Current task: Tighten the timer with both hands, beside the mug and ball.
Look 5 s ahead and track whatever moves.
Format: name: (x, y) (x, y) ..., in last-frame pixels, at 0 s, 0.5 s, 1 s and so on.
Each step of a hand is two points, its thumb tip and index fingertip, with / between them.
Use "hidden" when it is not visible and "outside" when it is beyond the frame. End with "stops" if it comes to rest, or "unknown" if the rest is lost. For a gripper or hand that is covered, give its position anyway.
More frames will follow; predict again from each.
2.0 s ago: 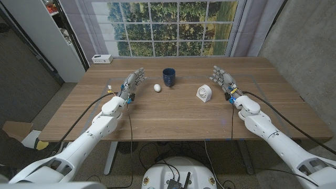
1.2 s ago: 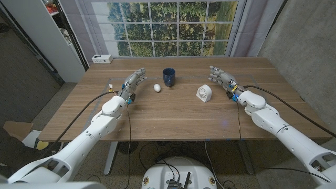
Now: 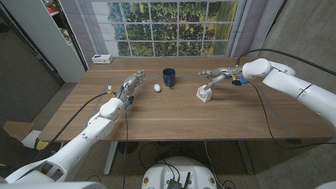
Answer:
white kitchen timer: (204, 93) (204, 93) (204, 93) (204, 93) (205, 94) (204, 94) (201, 90) (197, 84) (190, 80) (183, 76) (177, 73)
left robot hand: (145, 79)/(144, 70) (145, 80)/(143, 71) (144, 80)/(143, 71) (144, 80)/(143, 72) (145, 80)/(143, 72) (146, 78)/(145, 70) (150, 73)/(149, 67) (154, 69)/(153, 61) (159, 69)/(159, 60) (163, 68)/(165, 59) (166, 70)/(168, 63)
right robot hand: (205, 89)/(198, 74) (210, 92)/(197, 79) (212, 96)/(198, 83) (212, 96)/(200, 85) (211, 96)/(199, 87) (210, 96)/(198, 88) (207, 93)/(197, 83) (203, 86)/(194, 76) (196, 82)/(188, 72) (188, 79)/(182, 67) (183, 76)/(176, 64)

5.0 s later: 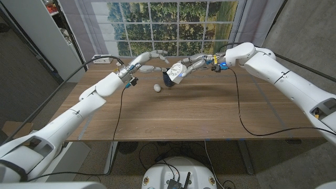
left robot hand: (166, 70)/(169, 63) (167, 70)/(170, 65) (167, 71)/(171, 66) (167, 71)/(170, 66) (167, 70)/(171, 65) (168, 71)/(172, 65) (169, 71)/(173, 66) (168, 72)/(173, 66) (167, 74)/(173, 68) (167, 75)/(174, 69) (167, 81)/(175, 74)

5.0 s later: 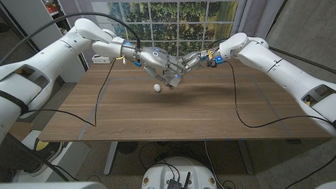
white kitchen timer: (174, 77) (175, 76) (175, 76) (176, 76) (177, 76) (178, 73) (179, 72) (180, 71) (178, 72) stops
left robot hand: (167, 81)/(175, 75) (169, 84)/(176, 78) (170, 75)/(177, 68) (171, 66)/(177, 57) (173, 57)/(178, 46) (169, 62)/(175, 54) (169, 63)/(174, 56) (170, 64)/(175, 59) (169, 67)/(174, 62) stops
right robot hand: (178, 77)/(174, 66) (179, 76)/(174, 66) (180, 76)/(175, 66) (181, 77)/(176, 66) (182, 77)/(177, 66) (184, 74)/(178, 63) (185, 73)/(179, 62) (185, 73)/(180, 61) (184, 73)/(177, 61) stops

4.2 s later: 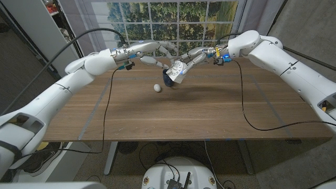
left robot hand: (169, 68)/(173, 63) (168, 68)/(174, 62) (168, 67)/(175, 61) (168, 67)/(176, 61) (169, 66)/(176, 61) (170, 66)/(175, 61) (170, 68)/(175, 63) (170, 69)/(176, 64) (170, 68)/(178, 62) (171, 66)/(181, 60) (174, 62)/(183, 56)

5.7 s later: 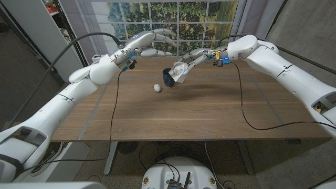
white kitchen timer: (179, 72) (183, 76) (187, 81) (191, 86) (192, 90) (192, 94) stops
left robot hand: (173, 54)/(176, 46) (163, 49)/(165, 38) (154, 52)/(154, 44) (150, 57)/(150, 50) (149, 59)/(148, 51) (148, 59)/(147, 53) stops
right robot hand: (185, 74)/(177, 62) (188, 77)/(178, 67) (193, 82)/(181, 74) (196, 87)/(183, 80) (197, 90)/(184, 83) (198, 93)/(184, 88) (198, 94)/(183, 92) (198, 94)/(183, 91) (198, 94)/(184, 90) (198, 93)/(185, 87) (198, 89)/(185, 80)

